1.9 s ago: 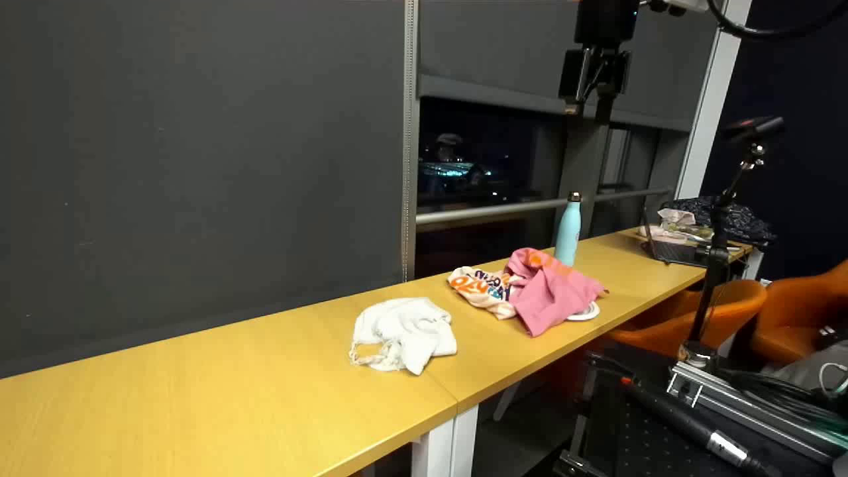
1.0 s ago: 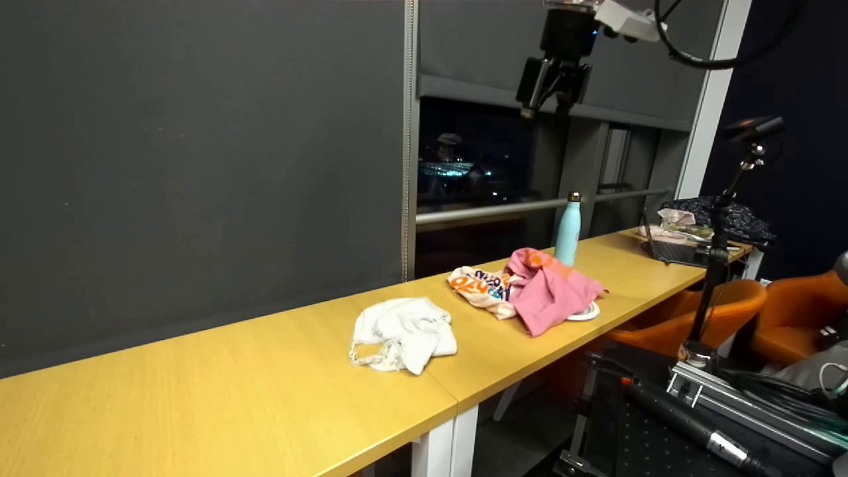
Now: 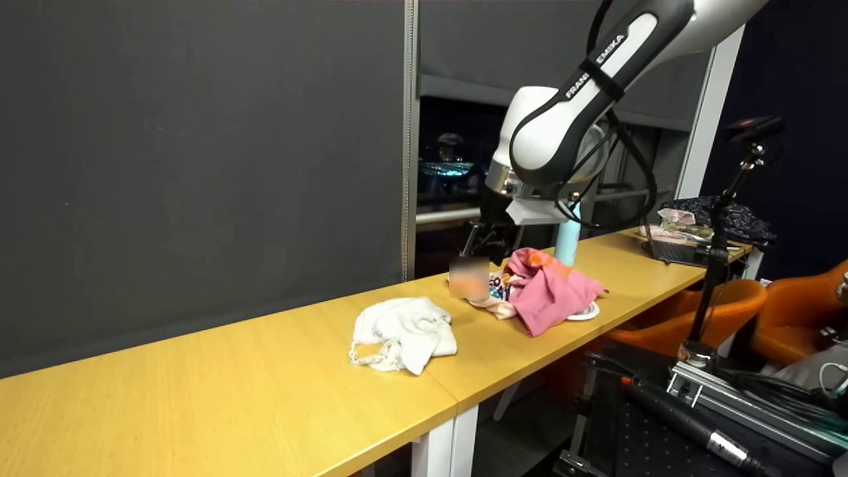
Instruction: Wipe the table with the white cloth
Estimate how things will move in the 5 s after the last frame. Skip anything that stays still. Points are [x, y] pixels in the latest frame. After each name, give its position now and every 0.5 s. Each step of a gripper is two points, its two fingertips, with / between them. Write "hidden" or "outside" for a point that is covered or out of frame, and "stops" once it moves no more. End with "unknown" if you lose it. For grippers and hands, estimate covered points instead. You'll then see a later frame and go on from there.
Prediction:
white cloth: [404, 334] [404, 334] [404, 334] [410, 335] [437, 341] [456, 351] [416, 376] [342, 414] [335, 396] [347, 362] [359, 328]
gripper: [495, 263]/[466, 268] [462, 286]/[431, 290] [436, 307]/[406, 312] [428, 315]/[415, 318] [462, 313]/[459, 314] [475, 322]/[472, 324] [428, 348]/[425, 349] [353, 375]/[349, 378] [324, 373]/[321, 376] [338, 332]/[334, 333] [376, 305]/[373, 306]

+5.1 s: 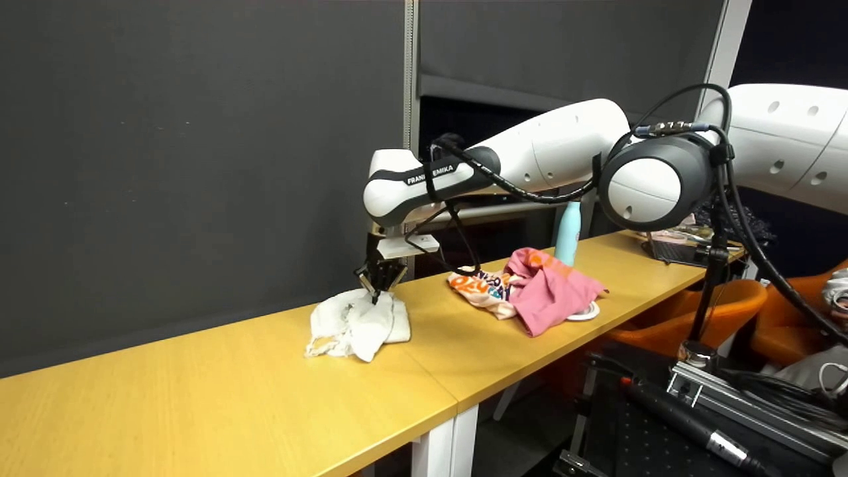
white cloth: [360, 323] [388, 309] [384, 321] [356, 362] [331, 397] [345, 410] [436, 379] [501, 351] [500, 324] [461, 314] [430, 333]
gripper: [382, 302]/[379, 303] [411, 293]/[409, 294] [406, 302]/[403, 303] [376, 330]/[373, 331] [323, 381]/[318, 384] [375, 367]/[372, 369] [463, 340]/[460, 342] [528, 335]/[525, 336] [522, 313]/[519, 314] [486, 300]/[482, 301] [448, 319]/[444, 320]

